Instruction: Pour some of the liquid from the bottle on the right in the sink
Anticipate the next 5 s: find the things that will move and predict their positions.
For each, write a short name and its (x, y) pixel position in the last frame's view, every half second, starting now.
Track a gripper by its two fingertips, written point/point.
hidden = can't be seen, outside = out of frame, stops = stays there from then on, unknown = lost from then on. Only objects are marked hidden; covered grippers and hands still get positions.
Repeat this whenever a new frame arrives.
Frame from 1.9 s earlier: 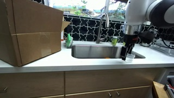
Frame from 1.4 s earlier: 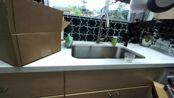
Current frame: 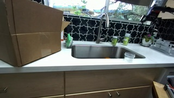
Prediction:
gripper: (151, 29)/(141, 27) (149, 30)/(139, 28) (149, 28)/(140, 27) (145, 31)/(137, 29) (143, 32)/(136, 30) (141, 37)/(135, 34) (137, 40)/(132, 37) (132, 42)/(128, 39) (130, 43)/(127, 40) (129, 42)/(126, 40) (127, 44)/(124, 42)

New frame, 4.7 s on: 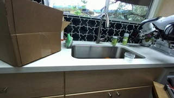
tall green bottle with white cap: (125, 39) (125, 39) (127, 39) (128, 39) (130, 39) (133, 36) (133, 32) (134, 28) (133, 26) (130, 22) (127, 19)
gripper: (128, 43)/(125, 41) (127, 44)/(124, 42) (125, 44)/(123, 43) (125, 44)/(123, 43) (132, 43)/(129, 42) (137, 40)/(132, 39) (138, 35)/(133, 34) (138, 29)/(132, 29) (138, 28)/(133, 29) (134, 24)/(129, 25) (132, 18)/(127, 20)

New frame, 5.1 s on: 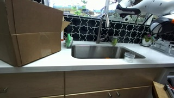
tall green bottle with white cap: (127, 18) (126, 16) (125, 14) (124, 13) (123, 13) (123, 13) (122, 15) (122, 18) (122, 20) (123, 21) (123, 23)
gripper: (132, 17)/(127, 19) (131, 13)/(126, 15) (130, 9)/(125, 12) (128, 6)/(123, 9) (128, 5)/(123, 8) (127, 6)/(122, 8) (126, 9)/(121, 12) (125, 16)/(120, 17) (125, 21)/(120, 22) (125, 22)/(121, 23) (125, 24)/(120, 24)

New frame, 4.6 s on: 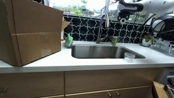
tall green bottle with white cap: (123, 21) (123, 24) (125, 27) (127, 30) (126, 32) (126, 33) (127, 36) (127, 38) (126, 38) (124, 39) (124, 39)
gripper: (125, 22)/(121, 23) (124, 25)/(119, 25) (127, 30)/(122, 29) (128, 34)/(124, 33) (127, 36)/(123, 35) (128, 38)/(123, 37) (129, 41)/(125, 40) (129, 43)/(125, 42) (128, 44)/(125, 42) (125, 44)/(123, 42) (124, 44)/(121, 42)

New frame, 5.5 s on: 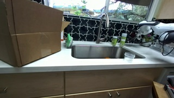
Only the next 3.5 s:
gripper: (126, 43)/(122, 41) (129, 43)/(125, 41) (135, 41)/(130, 39) (140, 35)/(134, 33) (144, 29)/(136, 27) (143, 25)/(135, 24) (139, 23)/(133, 22) unknown

